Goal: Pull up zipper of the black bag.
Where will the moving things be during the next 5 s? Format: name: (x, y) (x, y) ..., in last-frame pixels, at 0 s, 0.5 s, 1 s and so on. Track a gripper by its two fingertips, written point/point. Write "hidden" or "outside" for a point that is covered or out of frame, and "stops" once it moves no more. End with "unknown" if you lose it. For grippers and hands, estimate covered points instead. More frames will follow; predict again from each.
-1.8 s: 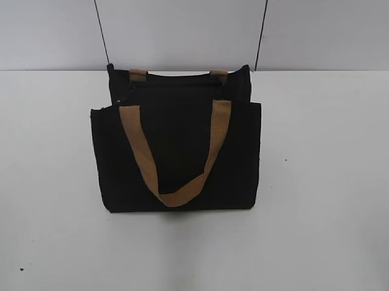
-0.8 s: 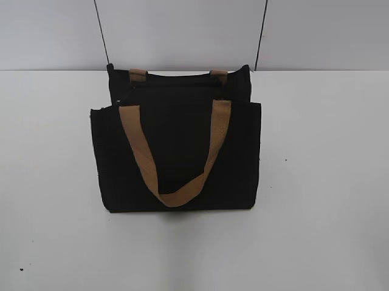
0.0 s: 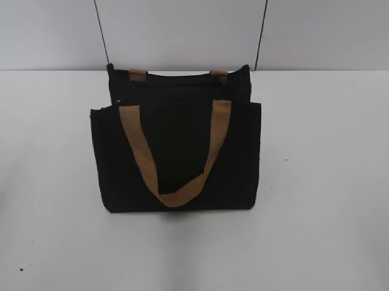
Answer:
robot's left gripper: outside (10, 122)/(32, 126) (90, 139)/(101, 146) (113, 138)/(121, 145) (125, 135)/(131, 140) (127, 134)/(128, 135) (92, 92)/(94, 93) (71, 52)/(73, 53) (71, 34)/(73, 35) stops
robot's right gripper: outside outside outside outside outside outside outside outside outside (356, 83)/(388, 86) (155, 75)/(180, 75)

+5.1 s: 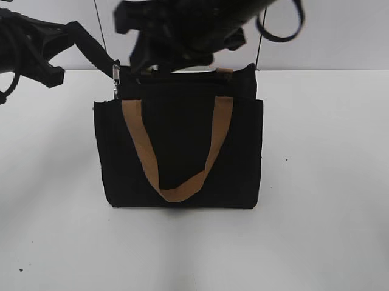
black tote bag with tan handles: (179, 138) (178, 138) (179, 138) (178, 139) (167, 139) (157, 139) (158, 139) (158, 140) (158, 138) (155, 139) (154, 141)
robot's left gripper: (71, 33)/(72, 35) (70, 34)/(72, 35) (68, 39)/(70, 40) (64, 53)/(65, 55) (50, 68)/(52, 69) (28, 93)/(30, 94) (33, 82)/(35, 82) (36, 76)/(38, 77) (33, 82)/(35, 82) (24, 98)/(26, 99) (23, 101)/(25, 101)
robot's right gripper: (132, 68)/(156, 68) (105, 96)/(127, 97) (112, 91)/(117, 91) (123, 80)/(128, 79) (171, 78)/(172, 77) (201, 73)/(201, 73) (123, 60)/(149, 58) (101, 74)/(118, 75) (110, 67)/(111, 67) (135, 74)/(135, 74) (190, 76)/(190, 76)

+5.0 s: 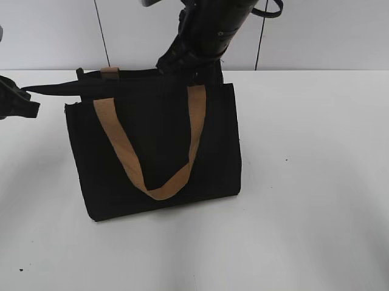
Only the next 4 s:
robot's left gripper: (23, 101)/(25, 101) (17, 115)/(21, 116) outside outside outside stops
robot's right gripper: (191, 77)/(192, 76) (202, 80)/(216, 68) (223, 81)/(253, 57) (304, 85)/(342, 59) outside stops

